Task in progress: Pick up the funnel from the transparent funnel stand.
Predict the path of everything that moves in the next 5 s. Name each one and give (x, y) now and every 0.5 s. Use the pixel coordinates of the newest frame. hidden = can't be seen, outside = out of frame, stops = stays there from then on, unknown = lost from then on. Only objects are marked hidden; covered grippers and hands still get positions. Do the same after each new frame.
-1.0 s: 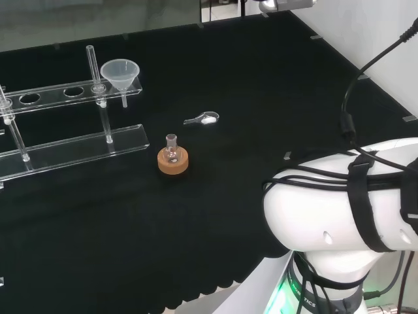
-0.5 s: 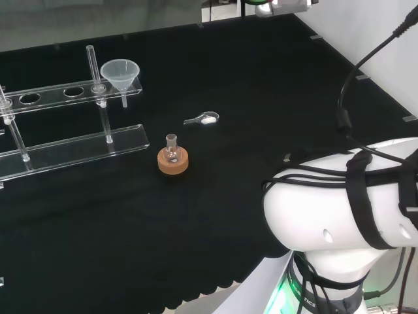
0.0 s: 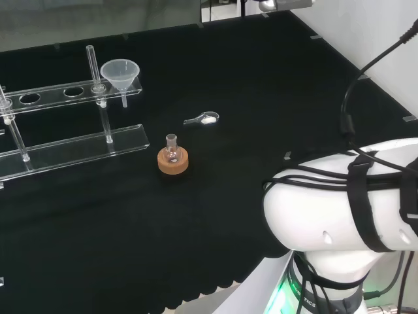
robot's hand: outside outside outside outside (131, 1) (121, 16) (112, 29) (105, 44) (104, 52) (102, 60) (100, 64)

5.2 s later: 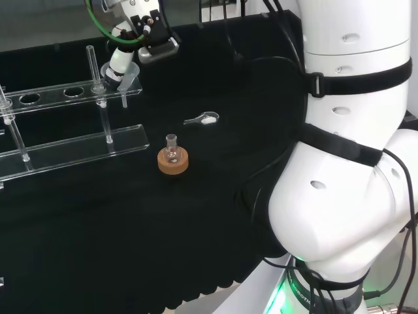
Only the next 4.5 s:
translucent plastic funnel: (121, 77) (121, 77) (121, 77) (121, 78) (121, 80) (119, 74) (118, 65) (124, 52) (137, 44) (146, 44)
robot's hand: (102, 65) (101, 66) (99, 73) (99, 73) (108, 76) (110, 76) (107, 66) (115, 51) (124, 41) (143, 47)

